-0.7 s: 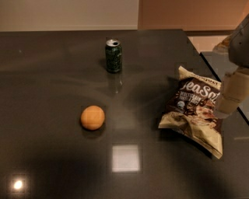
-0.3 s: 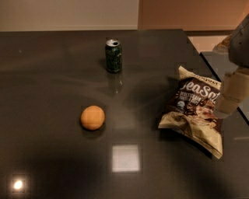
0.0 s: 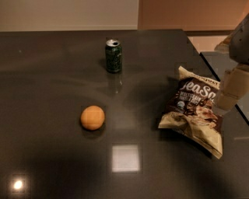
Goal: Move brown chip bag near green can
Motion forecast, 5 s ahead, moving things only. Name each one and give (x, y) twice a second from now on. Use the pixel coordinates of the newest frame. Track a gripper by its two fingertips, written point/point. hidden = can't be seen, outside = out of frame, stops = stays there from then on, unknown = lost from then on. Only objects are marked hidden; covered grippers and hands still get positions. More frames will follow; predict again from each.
brown chip bag: (196, 111) (196, 111) (196, 111) (196, 111) (196, 112) (196, 112) (195, 113) (194, 110) (188, 103) (180, 89) (171, 75)
robot gripper: (217, 112)/(216, 50) (203, 106)/(214, 54) (192, 101)/(210, 56) (184, 97)/(203, 56) (181, 96)/(199, 62) (182, 97)/(196, 70) (182, 97)/(193, 79) (185, 92)/(190, 85) (185, 82)/(188, 79) (178, 69)/(181, 66) (169, 56)/(172, 53)

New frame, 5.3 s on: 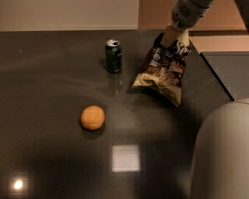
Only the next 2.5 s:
brown chip bag: (164, 66) (155, 63) (145, 61) (143, 61) (141, 61) (139, 61)
robot gripper: (163, 47)/(166, 44) (153, 45)/(156, 41) (144, 42)/(146, 38) (139, 43)/(145, 37) (135, 44)/(145, 35) (133, 44)/(144, 34)

